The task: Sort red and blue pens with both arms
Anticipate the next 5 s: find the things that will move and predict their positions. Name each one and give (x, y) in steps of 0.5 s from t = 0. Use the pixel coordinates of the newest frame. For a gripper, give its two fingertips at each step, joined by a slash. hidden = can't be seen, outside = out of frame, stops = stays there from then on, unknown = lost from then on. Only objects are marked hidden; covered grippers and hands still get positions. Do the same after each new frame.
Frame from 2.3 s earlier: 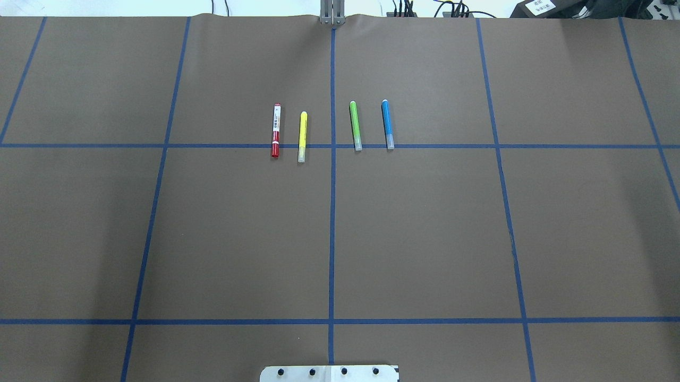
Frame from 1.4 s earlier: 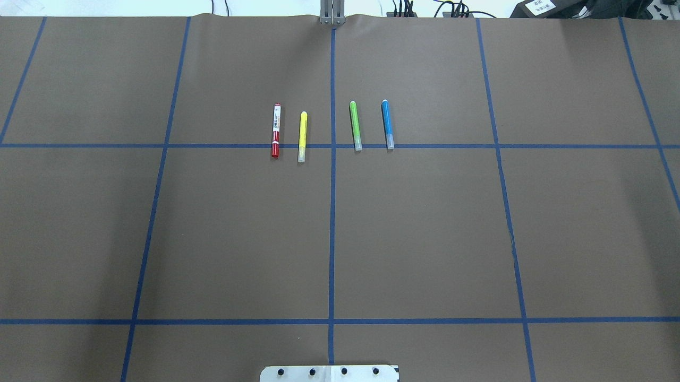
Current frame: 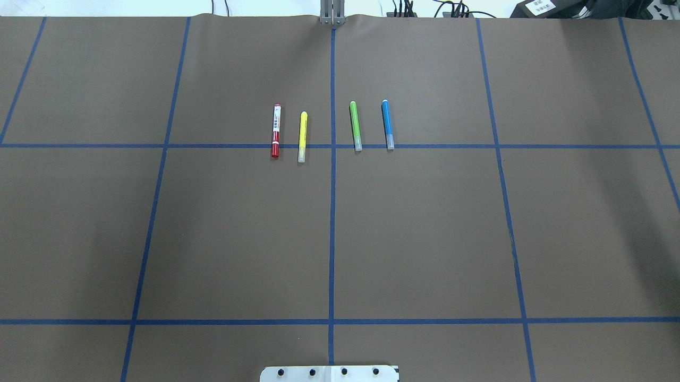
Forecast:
robot's left gripper: outside (36, 136)/(70, 142) (135, 145)/(170, 146) (205, 148)/(242, 147) (254, 137)/(292, 135) (258, 144)/(293, 143) (267, 152)/(287, 152) (269, 155)/(285, 155) (268, 156)/(283, 156) stops
robot's right gripper: outside (655, 127)/outside (596, 129)/(633, 125) (545, 135)/(583, 132) (536, 139)/(575, 136) stops

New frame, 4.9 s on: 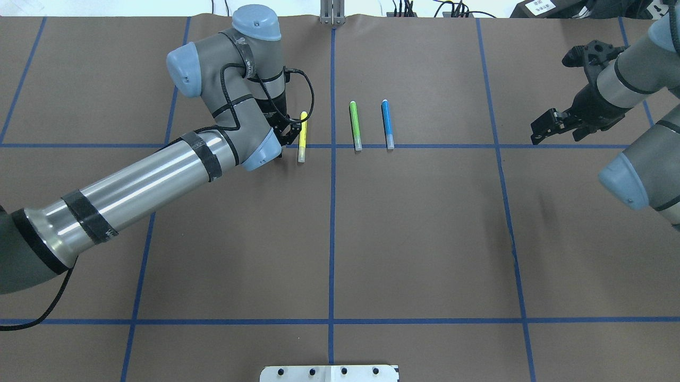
red and white marker: hidden hidden (269, 124) (240, 156) (226, 172) (226, 173) (229, 173) stops
robot's left gripper: (271, 156)/(279, 156) (272, 154)/(279, 154) (262, 153)/(269, 153) (220, 171)/(226, 172) (159, 192)/(160, 192) (164, 188)/(177, 191) (192, 187)/(229, 193) (213, 188)/(238, 191) (215, 191)/(234, 193) (218, 197)/(237, 200) (219, 199)/(237, 201)

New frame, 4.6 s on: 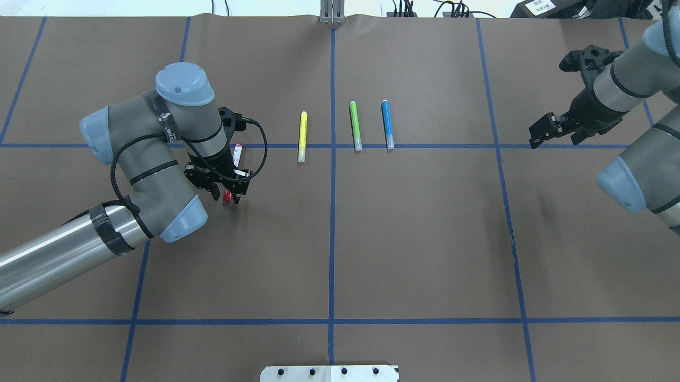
red and white marker: (233, 173) (233, 173) (233, 173) (234, 173) (230, 164) (197, 164) (141, 184) hidden hidden hidden hidden
robot's left gripper: (219, 198)/(237, 201) (219, 199)/(237, 201) (220, 199)/(235, 201) (223, 200)/(232, 201) (222, 193)/(230, 194) (190, 193)/(198, 195) (103, 223)/(111, 227) outside outside outside outside

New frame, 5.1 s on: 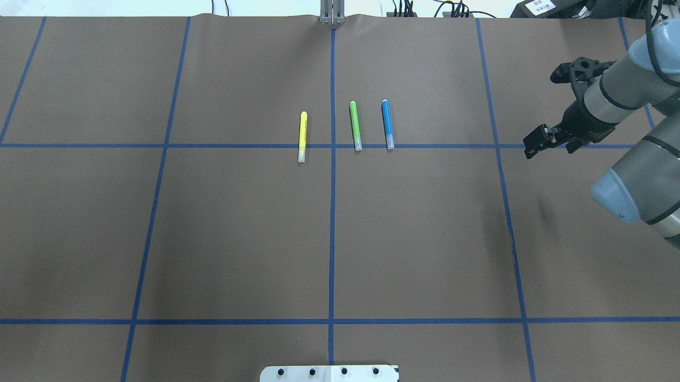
robot's right gripper: (528, 155)/(566, 150) (526, 160)/(564, 155) (525, 164)/(562, 159) (524, 165)/(561, 159) (524, 165)/(560, 159) (524, 166)/(561, 160) (524, 166)/(560, 160) (523, 165)/(559, 159) (521, 163)/(557, 157) (514, 159)/(551, 153) (475, 149)/(512, 146)

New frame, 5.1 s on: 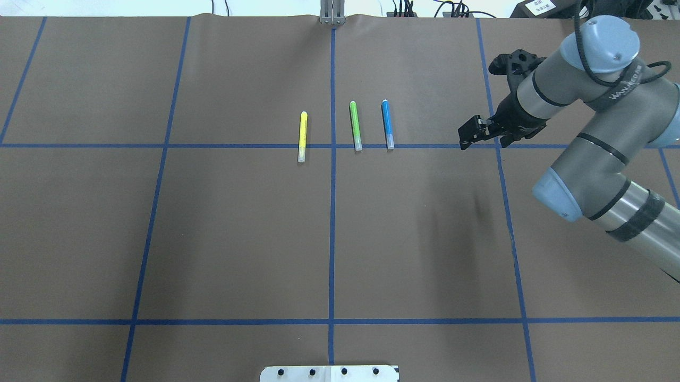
blue pen: (388, 124) (388, 124) (388, 124) (388, 124) hidden hidden hidden hidden hidden hidden (449, 93)
robot's right gripper: (467, 148)/(504, 145) (423, 131)/(461, 131) (387, 120)/(424, 124) (376, 133)/(412, 135) (379, 151)/(400, 150) (383, 152)/(403, 152) (387, 153)/(401, 152) (390, 152)/(398, 152) (389, 144)/(395, 143) (402, 129)/(409, 128) (448, 124)/(455, 122)

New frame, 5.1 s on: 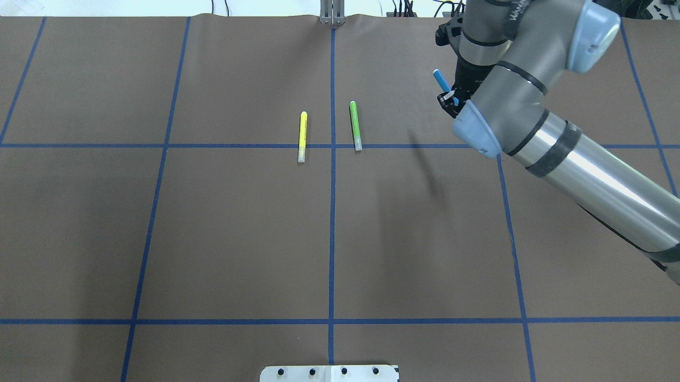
blue pen: (449, 93) (492, 102) (550, 127) (633, 175) hidden hidden hidden hidden hidden hidden hidden
robot's right gripper: (457, 124)/(464, 122) (500, 132)/(507, 130) (560, 151)/(567, 147) (658, 200)/(664, 195) outside outside outside outside outside outside outside

